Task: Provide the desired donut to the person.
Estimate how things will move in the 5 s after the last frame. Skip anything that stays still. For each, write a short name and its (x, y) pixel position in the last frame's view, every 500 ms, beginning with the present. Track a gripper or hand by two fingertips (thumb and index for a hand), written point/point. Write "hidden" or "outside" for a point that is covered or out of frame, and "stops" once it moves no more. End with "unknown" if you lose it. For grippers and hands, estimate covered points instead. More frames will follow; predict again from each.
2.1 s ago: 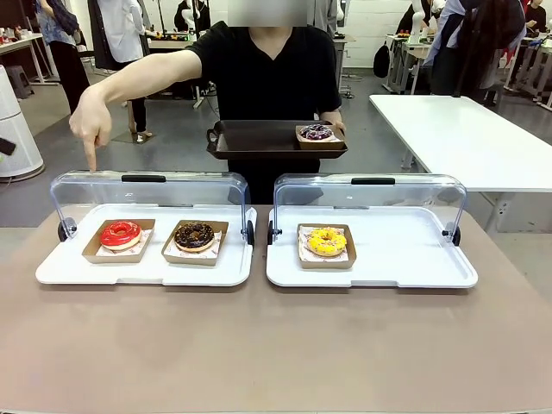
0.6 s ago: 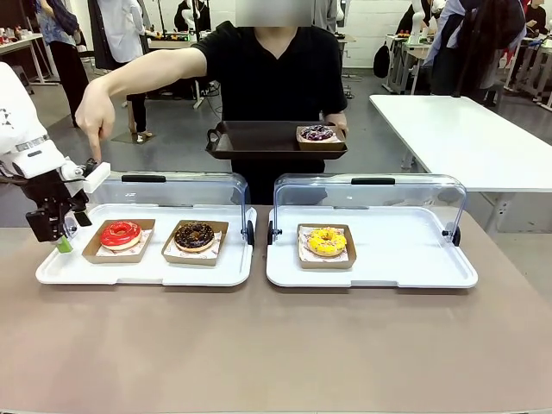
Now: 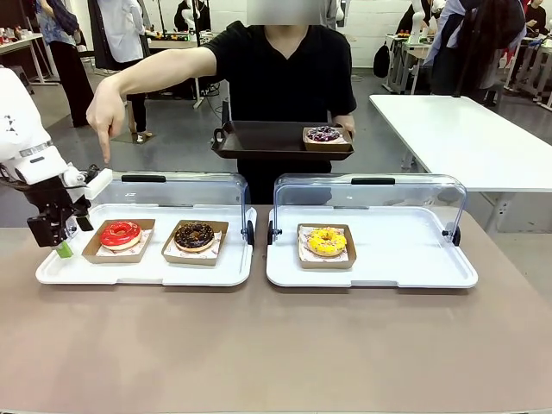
red glazed donut in paper box: (119, 240) (119, 240) (119, 240) (119, 240) (119, 240) (115, 242) (109, 242) (102, 240) (89, 230) (79, 212) (81, 202)
hand on the left: (113, 137)/(107, 163) (115, 136)/(108, 162) (116, 136)/(109, 163) (115, 135)/(108, 161) (115, 136)/(109, 162) (116, 136)/(109, 162) (121, 132)/(113, 153) (128, 125)/(118, 138) (168, 120)/(161, 125) (216, 129)/(215, 142) (216, 127)/(215, 140)
robot's left gripper: (66, 255)/(87, 231) (79, 265)/(99, 240) (80, 268)/(99, 242) (79, 270)/(98, 243) (88, 259)/(89, 257) (85, 266)/(86, 265) (85, 265)/(85, 265) (79, 260)/(79, 260) (45, 240)/(45, 240) (31, 224)/(31, 223) (33, 214)/(33, 214)

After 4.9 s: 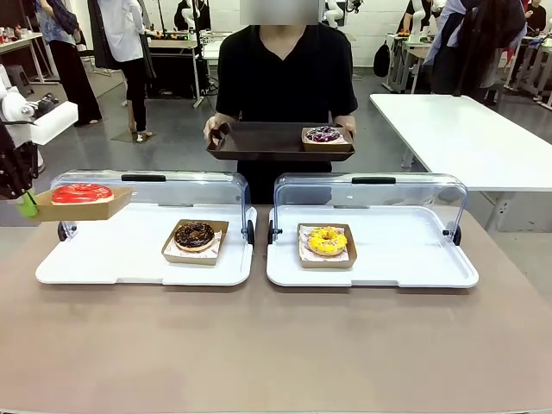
red glazed donut in paper box: (81, 202) (82, 202) (83, 203) (96, 190) (109, 178) (155, 148) (200, 118) (208, 127) (211, 138) (209, 143) (204, 145)
dark serving tray: (281, 141) (279, 140) (272, 141) (267, 148) (263, 155) (262, 155) (261, 154) (261, 154) (261, 155) (259, 155) (255, 156)
purple sprinkled donut in paper box: (325, 139) (325, 137) (325, 138) (324, 146) (323, 154) (322, 154) (322, 153) (322, 153) (321, 153) (319, 154) (315, 155)
hand on the left: (216, 128)/(216, 141) (213, 127)/(211, 140) (197, 126)/(195, 141) (188, 129)/(187, 148) (179, 132)/(179, 155) (178, 132)/(179, 154) (177, 132)/(179, 154) (176, 132)/(178, 154) (176, 133)/(178, 155) (174, 134)/(176, 155) (169, 135)/(171, 155)
hand on the right: (353, 131)/(348, 140) (353, 129)/(348, 139) (358, 129)/(355, 141) (358, 134)/(356, 147) (357, 138)/(356, 153) (357, 138)/(356, 152) (356, 137)/(355, 152) (356, 137)/(355, 152) (355, 138)/(354, 153) (353, 139)/(352, 153) (347, 140)/(347, 154)
robot's left gripper: (31, 214)/(31, 214) (32, 214)/(32, 214) (32, 214)/(32, 214) (32, 215)/(32, 214) (55, 189)/(55, 188) (131, 132)/(132, 132) (172, 113)/(172, 113) (177, 131)/(178, 130) (180, 145)/(185, 140) (177, 145)/(188, 136) (173, 147)/(188, 133)

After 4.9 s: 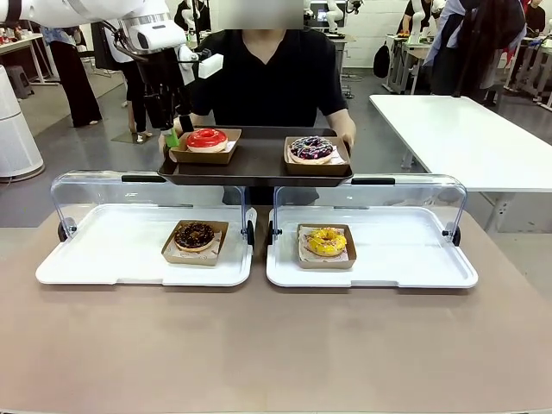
red glazed donut in paper box: (205, 145) (201, 145) (201, 141) (219, 139) (258, 140) (310, 132) (356, 125) (401, 127) (437, 138) (454, 146) (462, 150)
dark serving tray: (256, 156) (252, 156) (251, 152) (269, 148) (305, 144) (343, 130) (369, 120) (403, 119) (436, 130) (452, 138) (460, 143)
purple sprinkled donut in paper box: (316, 155) (310, 154) (310, 148) (320, 142) (347, 135) (373, 118) (377, 106) (398, 107) (427, 117) (442, 124) (450, 128)
hand on the left: (170, 135)/(172, 155) (165, 135)/(166, 155) (166, 132)/(168, 150) (186, 131)/(188, 150) (228, 137)/(237, 154) (290, 131)/(298, 146) (355, 127)/(358, 138) (410, 131)/(412, 140) (449, 144)/(452, 151) (468, 153)/(470, 159) (477, 157)/(480, 163)
hand on the right: (348, 140)/(348, 154) (343, 139)/(342, 154) (341, 135)/(341, 148) (347, 129)/(347, 141) (363, 121)/(357, 130) (378, 103)/(370, 112) (372, 94)/(364, 102) (386, 96)/(378, 104) (412, 107)/(404, 114) (427, 114)/(418, 121) (433, 118)/(425, 125)
robot's left gripper: (174, 147)/(188, 134) (169, 146)/(185, 132) (87, 170)/(113, 151) (23, 207)/(55, 182) (24, 207)/(56, 182) (18, 188)/(53, 164) outside/(19, 146) outside outside stops

